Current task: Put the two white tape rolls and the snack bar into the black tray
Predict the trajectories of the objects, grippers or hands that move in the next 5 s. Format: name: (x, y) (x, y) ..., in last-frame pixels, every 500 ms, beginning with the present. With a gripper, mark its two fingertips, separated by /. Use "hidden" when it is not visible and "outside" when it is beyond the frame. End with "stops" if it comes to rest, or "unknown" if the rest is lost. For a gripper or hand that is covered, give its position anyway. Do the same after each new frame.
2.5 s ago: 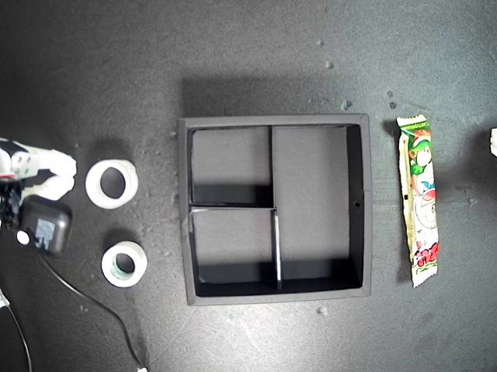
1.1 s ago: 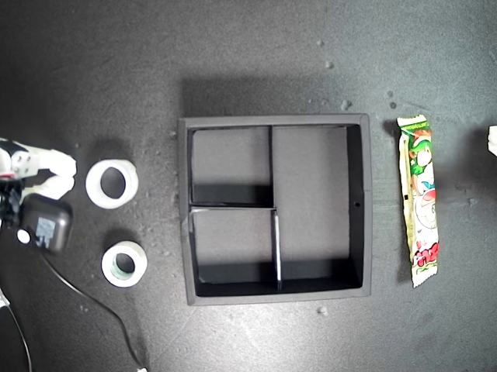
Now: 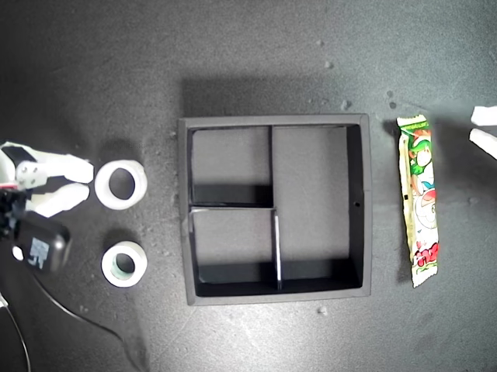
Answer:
wide white tape roll: (121, 184) (121, 184) (121, 184) (121, 183) (120, 175) (120, 167) (162, 169) (214, 168) (228, 182) (228, 185) (231, 185)
colorful wrapped snack bar: (419, 201) (419, 201) (419, 201) (419, 201) (419, 201) (419, 201) (419, 201) (424, 203) (428, 210) (429, 212) (424, 210)
left gripper: (92, 174)/(88, 191) (113, 198)/(95, 222) (118, 194)/(96, 218) (121, 189)/(99, 213) (122, 181)/(105, 198) (123, 172)/(110, 184) (168, 175)/(154, 189) (239, 186)/(208, 190) (257, 205)/(220, 202) (258, 207)/(221, 205) (259, 208)/(221, 205)
right gripper: (472, 117)/(471, 135) (495, 82)/(493, 143) (457, 128)/(476, 177) (424, 168)/(461, 206) (410, 185)/(452, 210) (396, 202)/(443, 215) (391, 197)/(438, 208) (395, 200)/(442, 208) (410, 212)/(451, 222) (399, 208)/(446, 220) (394, 208)/(439, 217)

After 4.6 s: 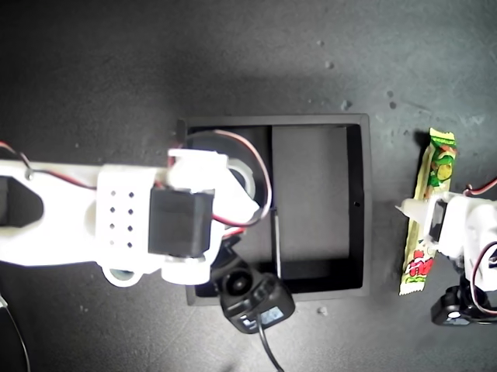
wide white tape roll: (228, 184) (231, 185) (228, 182) (227, 177) (227, 170) (227, 170) (224, 171) stops
small white tape roll: (124, 263) (124, 263) (124, 263) (124, 263) (124, 263) (124, 263) (124, 263) (124, 263) (124, 263) (124, 263) (144, 271)
colorful wrapped snack bar: (429, 212) (423, 210) (442, 215) (406, 235) (342, 248) (323, 247) (313, 234) (304, 222) (300, 217) stops
left gripper: (259, 207)/(221, 205) (259, 208)/(221, 205) (257, 205)/(220, 202) (257, 199)/(220, 197) (258, 189)/(220, 189) (238, 199)/(203, 201) (186, 226)/(158, 233) (134, 254)/(113, 265) (118, 266)/(100, 278) (126, 268)/(108, 279) (147, 275)/(130, 285)
right gripper: (396, 207)/(444, 219) (394, 208)/(437, 216) (414, 212)/(451, 223) (372, 238)/(416, 245) (307, 256)/(353, 259) (317, 247)/(359, 251) (378, 214)/(412, 223) (440, 181)/(464, 195) (470, 169)/(484, 184) (480, 173)/(482, 184) (484, 173)/(484, 184)

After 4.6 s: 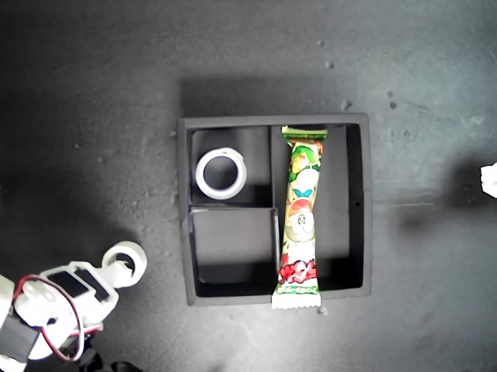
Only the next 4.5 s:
small white tape roll: (124, 263) (149, 273) (174, 283) (196, 282) (214, 265) (221, 259) stops
left gripper: (127, 269)/(109, 279) (152, 277)/(135, 286) (176, 285)/(161, 294) (205, 280)/(185, 293) (241, 254)/(205, 280) (231, 253)/(191, 281) (124, 214)/(109, 232) (74, 179)/(69, 194) (74, 176)/(71, 190) (75, 172)/(73, 186)

